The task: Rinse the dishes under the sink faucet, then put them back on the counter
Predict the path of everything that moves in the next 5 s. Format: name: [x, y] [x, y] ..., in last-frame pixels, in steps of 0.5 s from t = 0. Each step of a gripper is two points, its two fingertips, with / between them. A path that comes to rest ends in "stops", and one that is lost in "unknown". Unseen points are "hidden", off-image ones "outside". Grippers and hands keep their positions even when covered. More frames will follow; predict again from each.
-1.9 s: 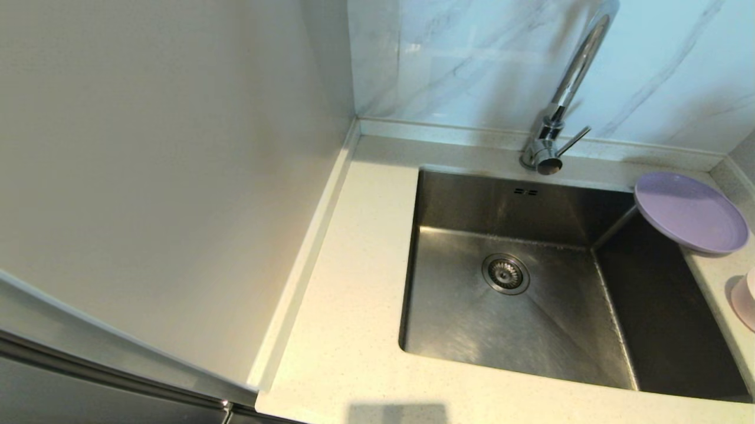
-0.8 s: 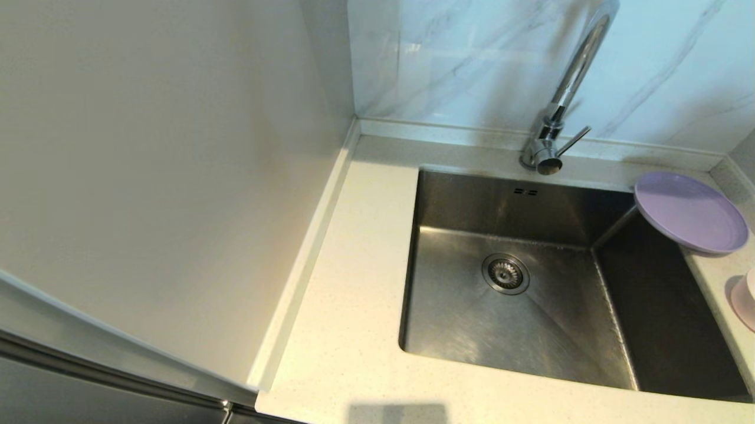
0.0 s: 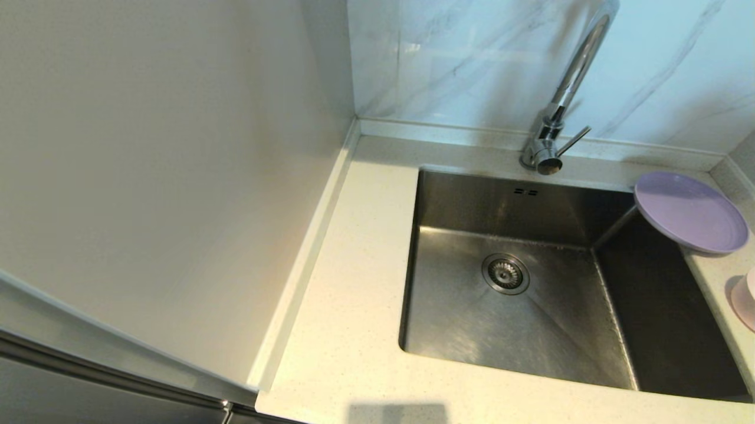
white-wrapped gripper: outside outside outside outside [737, 152]/[746, 171] [718, 167]/[726, 184] [694, 178]/[701, 194] [692, 149]/[695, 165] [704, 97]/[700, 112] [670, 101]/[666, 115] [636, 100]/[632, 113]

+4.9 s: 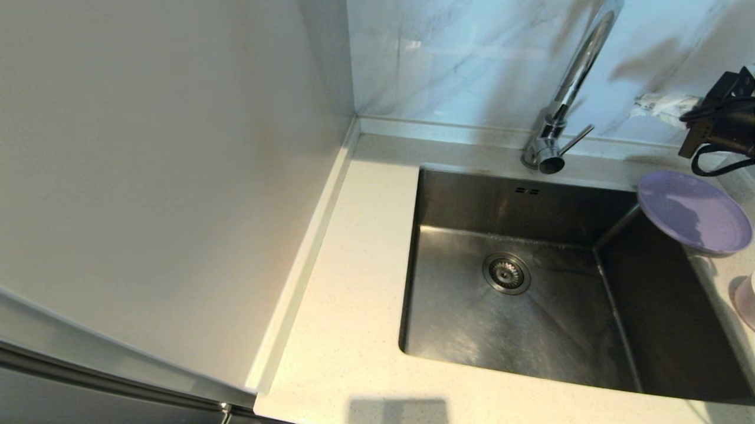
white-wrapped gripper: [637, 100]/[634, 113] [627, 101]/[623, 113] [617, 103]/[613, 112] [606, 105]/[603, 114] [595, 111]/[594, 119] [591, 115]/[592, 124] [591, 119]/[594, 129] [592, 122]/[594, 134] [596, 128]/[598, 139] [599, 131]/[599, 141] [649, 136]/[648, 150]

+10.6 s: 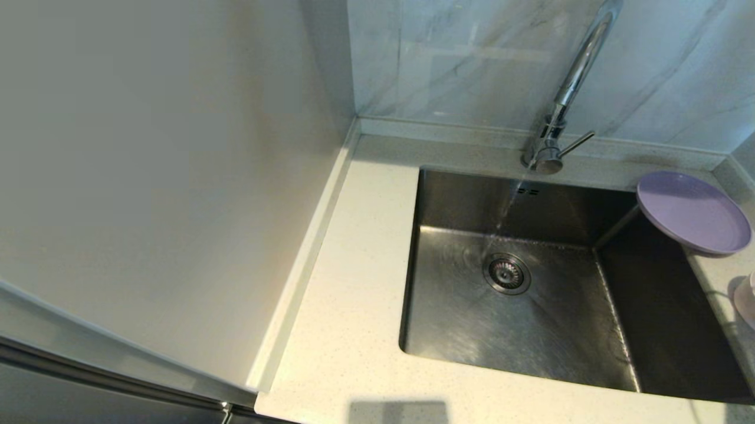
white bowl: hidden hidden hidden [730, 271] [649, 256] [569, 240] [514, 209] [512, 176] [527, 165] [540, 158] [549, 160]
white-wrapped gripper: outside outside outside outside outside outside [511, 234]/[520, 224] [501, 199]/[510, 191] [513, 188]/[521, 179] [526, 181]/[533, 173] [531, 180]/[538, 172]

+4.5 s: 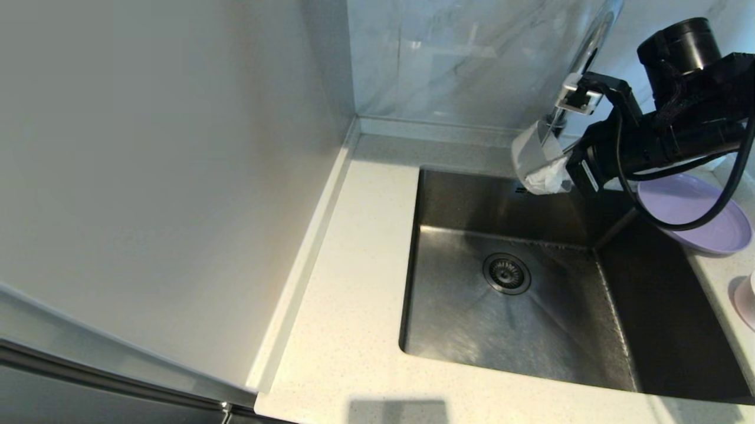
white bowl: [540, 158] [549, 160] [563, 165] [591, 179] [597, 199] [573, 191] [558, 174] [576, 178] [643, 225] [705, 279] [731, 274]
white-wrapped gripper: [526, 180]/[533, 172] [532, 180]/[539, 172] [545, 173]/[551, 168] [585, 161]/[588, 169] [596, 171]/[598, 180] [572, 164]/[576, 174] [558, 153]/[562, 163] [575, 158]/[578, 167] [633, 211]/[637, 216] [684, 274]/[691, 271] [718, 275]/[724, 273]

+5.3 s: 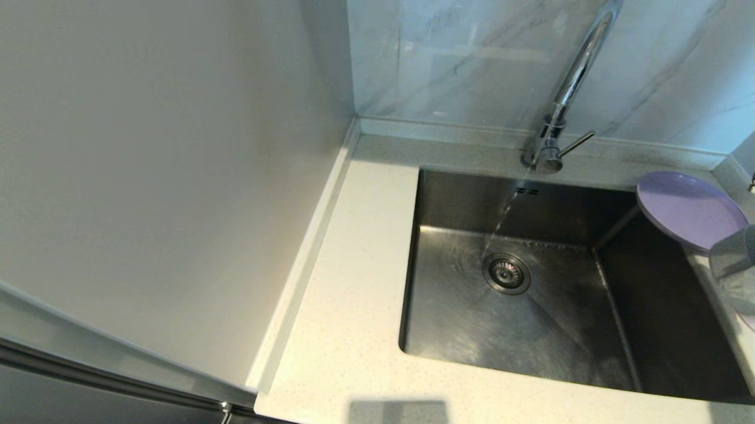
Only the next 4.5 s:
white bowl: [746, 271] [725, 257] [705, 243] [713, 211] [746, 188] hidden hidden hidden hidden hidden
white-wrapped gripper: [736, 276]/[742, 273] [726, 225]/[730, 233] [715, 175]/[718, 193] [733, 139]/[735, 159] [737, 145]/[743, 161] outside outside outside outside outside

